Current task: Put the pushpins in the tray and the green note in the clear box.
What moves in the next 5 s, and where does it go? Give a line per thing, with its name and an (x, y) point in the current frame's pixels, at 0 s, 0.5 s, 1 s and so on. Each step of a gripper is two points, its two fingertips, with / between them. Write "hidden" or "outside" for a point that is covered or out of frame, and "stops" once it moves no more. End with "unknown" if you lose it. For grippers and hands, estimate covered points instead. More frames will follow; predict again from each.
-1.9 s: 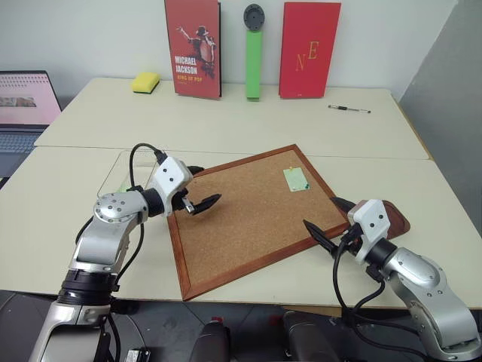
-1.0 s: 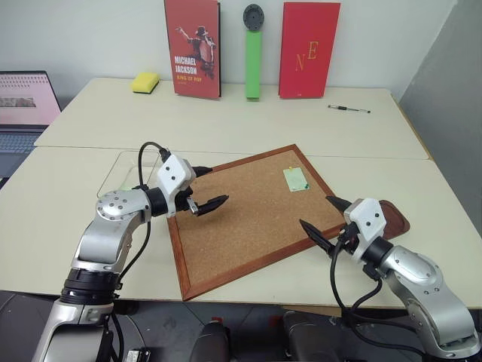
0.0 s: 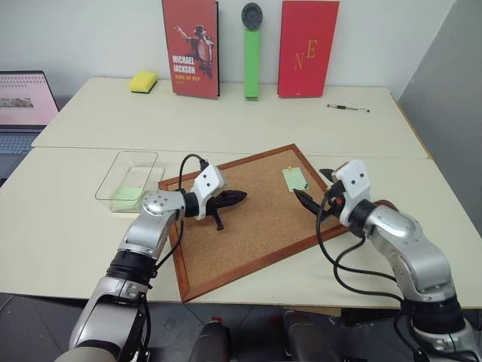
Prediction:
yellow pushpin: (290, 168) (290, 169) (290, 169) (289, 170) hidden hidden hidden (371, 217) (371, 219) hidden hidden
left gripper: (246, 193)/(247, 195) (246, 201)/(247, 203) (246, 206)/(247, 208) (246, 206)/(247, 208) (246, 204)/(247, 206) (246, 202)/(246, 204) (247, 202)/(248, 204) stops
right gripper: (293, 189)/(319, 170) (283, 179)/(304, 167) (282, 172)/(295, 166) (286, 165)/(291, 163) (287, 155)/(291, 153) (288, 145)/(291, 143) (327, 169)/(330, 168) (363, 209)/(366, 206) (366, 212)/(369, 195) (313, 194)/(328, 182) (300, 188)/(315, 181)

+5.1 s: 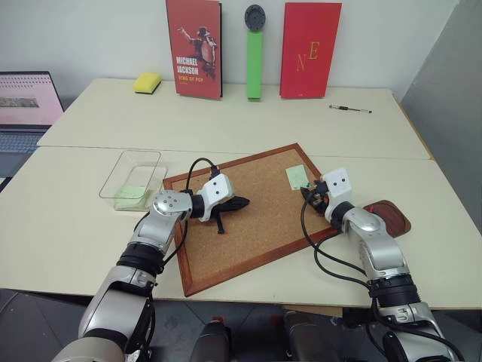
green pushpin: (309, 185) (309, 184) (310, 184) (310, 170) (359, 186) hidden hidden (377, 217) stops
right gripper: (300, 188)/(314, 181) (305, 186)/(311, 182) (307, 185)/(310, 183) (308, 170)/(312, 169) (358, 187)/(361, 186) (374, 214)/(378, 211) (347, 211)/(358, 203) (299, 190)/(315, 183) (290, 184)/(302, 179) (292, 183)/(296, 182) (291, 169)/(294, 167)

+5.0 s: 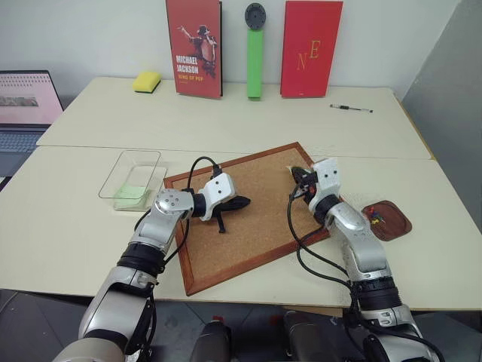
green paper note: (300, 170) (310, 155) (294, 148) (281, 146) (271, 144) (272, 149) (275, 155) (276, 156) (276, 156) (276, 156) (220, 154)
left gripper: (250, 199)/(251, 201) (251, 199)/(251, 201) (265, 153)/(268, 166) (272, 132)/(277, 161) (277, 135)/(279, 154) (275, 146)/(277, 155) (272, 158)/(273, 160) (271, 160)/(273, 161) (272, 160)/(274, 161) (273, 160)/(274, 161) (214, 159)/(216, 160)
right gripper: (291, 169)/(294, 167) (303, 158)/(306, 155) (289, 154)/(292, 151) (278, 149)/(281, 146) (274, 143)/(276, 140) (277, 138)/(280, 135) (284, 134)/(286, 130) (312, 154)/(316, 150) (345, 187)/(348, 184) (377, 220)/(381, 217) (323, 210)/(328, 201)

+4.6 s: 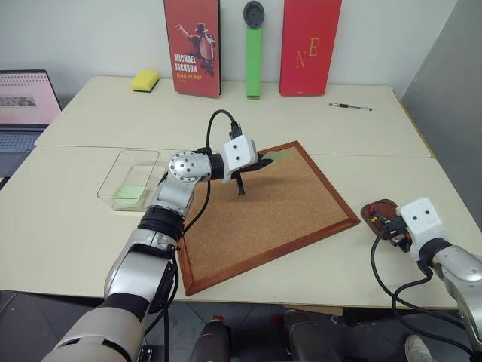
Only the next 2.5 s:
green paper note: (277, 156) (205, 154) (133, 151) (110, 161) (121, 172) (131, 183)
left gripper: (273, 159)/(274, 161) (200, 159)/(201, 160) (126, 158)/(128, 160) (100, 161)/(104, 167) (106, 153)/(117, 169) (111, 144)/(129, 171)
right gripper: (380, 222)/(384, 218) (309, 207)/(314, 197) (239, 192)/(245, 175) (209, 187)/(215, 170) (208, 187)/(214, 169) (206, 186)/(213, 168)

